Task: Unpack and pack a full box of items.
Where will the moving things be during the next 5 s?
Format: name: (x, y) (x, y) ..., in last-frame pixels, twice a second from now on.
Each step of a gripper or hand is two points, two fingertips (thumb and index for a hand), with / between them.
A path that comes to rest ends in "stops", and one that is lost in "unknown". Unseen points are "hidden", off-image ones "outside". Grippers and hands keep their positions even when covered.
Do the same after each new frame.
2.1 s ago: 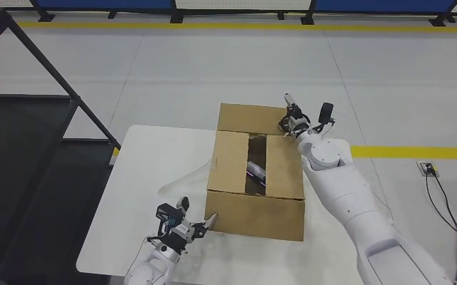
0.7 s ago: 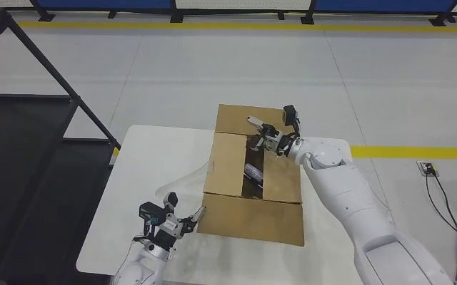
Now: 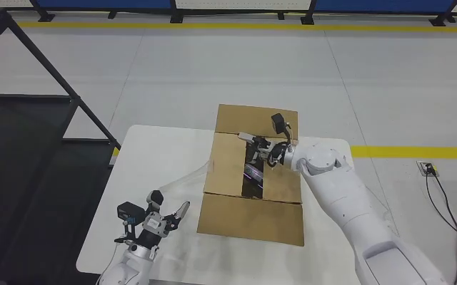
robot's left gripper: (154, 191)/(190, 204) (156, 191)/(192, 205) (163, 187)/(201, 205) (171, 172)/(211, 191) (163, 162)/(205, 174) (140, 172)/(180, 178) (138, 182)/(175, 184) (139, 185)/(176, 187) (132, 179)/(172, 182) (134, 170)/(176, 179) (181, 161)/(223, 184)
robot's right gripper: (239, 133)/(247, 154) (235, 135)/(243, 157) (225, 121)/(229, 146) (213, 116)/(216, 140) (211, 118)/(213, 143) (229, 116)/(228, 135) (253, 120)/(246, 137) (262, 125)/(253, 141) (263, 129)/(256, 145) (282, 138)/(273, 150) (302, 142)/(288, 152)

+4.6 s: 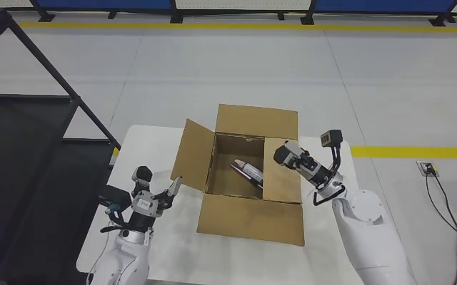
robot's left gripper: (140, 167)/(182, 178) (181, 161)/(223, 184) (190, 157)/(229, 174) (238, 164)/(270, 173) (257, 177)/(283, 179) (263, 173)/(288, 173) (277, 163)/(307, 177) (304, 166)/(337, 186) (315, 173)/(352, 192) (316, 182)/(354, 198) (318, 180)/(356, 196)
robot's right gripper: (287, 142)/(277, 151) (302, 142)/(288, 152) (305, 140)/(289, 146) (345, 147)/(325, 149) (355, 151)/(333, 152) (358, 153)/(335, 155) (367, 157)/(340, 156) (388, 170)/(357, 166) (408, 178)/(372, 172) (432, 183)/(389, 175) (432, 183)/(389, 175)

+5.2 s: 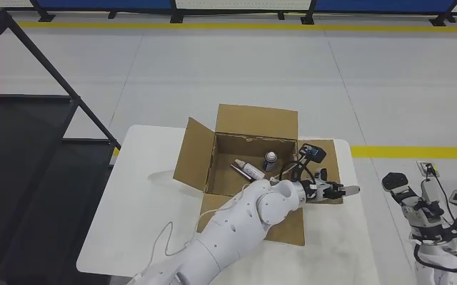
dark blue spray can: (270, 161) hidden hidden (270, 161) (270, 161) (270, 161) (270, 161) (269, 160) (269, 158) (295, 164) (322, 171)
robot's left gripper: (323, 174)/(362, 191) (307, 144)/(344, 160) (219, 134)/(251, 150) (159, 144)/(185, 152) (154, 145)/(176, 146) (149, 149)/(162, 145) stops
robot's right gripper: (431, 181)/(389, 174) (410, 173)/(387, 164) (299, 164)/(319, 149) (271, 161)/(297, 145) (238, 177)/(269, 154) (245, 168)/(280, 157) (251, 163)/(285, 155) (260, 159)/(275, 156) (254, 153)/(266, 150) (292, 151)/(308, 149) (327, 164)/(343, 166)

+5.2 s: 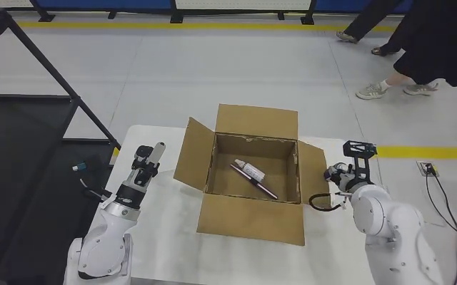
dark blue spray can: (333, 173) (343, 180) (345, 183) (343, 184) hidden (343, 185) (343, 185) (343, 185) (343, 185) (343, 185) hidden
white spray bottle: (251, 170) (251, 170) (251, 170) (251, 170) (251, 170) (251, 170) (251, 170) (251, 170) (251, 171) (244, 165) (240, 156)
human hand on the left: outside outside outside (351, 28)/(352, 36) (325, 31)/(326, 40) (272, 19)/(275, 27) (254, 18)/(257, 25) (243, 21)/(246, 29) (215, 19)/(219, 27) (173, 20)/(176, 26) (147, 17)/(151, 24)
robot's right gripper: (330, 167)/(346, 170) (344, 172)/(359, 175) (339, 179)/(352, 182) (333, 177)/(367, 184) (304, 156)/(351, 148) (241, 177)/(268, 153) (242, 178)/(263, 163) (247, 177)/(261, 168) (249, 182)/(263, 174) (247, 175)/(253, 171) (245, 167)/(250, 163)

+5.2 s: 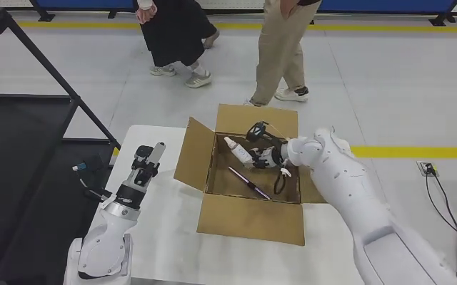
white spray bottle: (239, 152) (261, 156) (356, 179) (347, 209) (342, 220) stops
human hand on the left: (138, 16)/(142, 24) (111, 14)/(116, 21) (72, 19)/(76, 26) (55, 23)/(61, 30) (27, 16)/(29, 23) outside outside outside outside outside outside
robot's left gripper: (149, 149)/(162, 145) (149, 149)/(162, 145) (149, 149)/(162, 145) (149, 149)/(162, 145) (149, 149)/(162, 145) (149, 149)/(162, 145) (149, 149)/(162, 145) (139, 151)/(152, 146) (136, 165)/(161, 161) (148, 166)/(174, 164) (171, 163)/(187, 162)
robot's right gripper: (244, 163)/(248, 158) (262, 169)/(268, 163) (346, 194)/(357, 193) (350, 237)/(360, 238) (339, 229)/(348, 231) (334, 227)/(354, 231) (345, 203)/(372, 210) (286, 184)/(324, 161) (256, 173)/(287, 149) (243, 175)/(273, 152) (246, 172)/(275, 151)

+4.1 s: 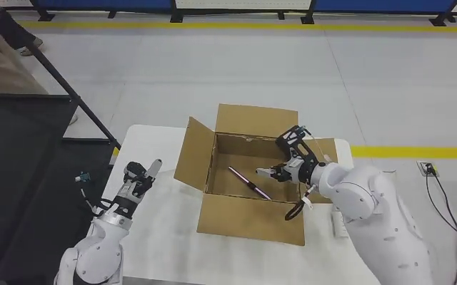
cardboard box: (253, 172) (253, 172) (253, 172) (252, 173) (244, 175) (236, 178) (231, 179) stops
metallic pink rod: (250, 184) (250, 184) (250, 184) (249, 184) (242, 187) (235, 190) (231, 191) (230, 192) (230, 192) (231, 192) (228, 188)
robot's left gripper: (136, 165)/(161, 161) (153, 165)/(180, 164) (176, 162)/(185, 162) (179, 163)/(179, 163) (166, 168)/(167, 168) (158, 175)/(158, 175) (154, 175)/(156, 175) (136, 182)/(157, 182) (127, 182)/(147, 182) stops
robot's right gripper: (256, 173)/(287, 149) (243, 173)/(272, 150) (246, 172)/(276, 151) (242, 177)/(270, 154) (230, 183)/(256, 156) (220, 193)/(245, 166) (215, 201)/(240, 173) (216, 201)/(239, 175) (222, 196)/(234, 185) (226, 197)/(235, 188) (227, 190)/(228, 189)

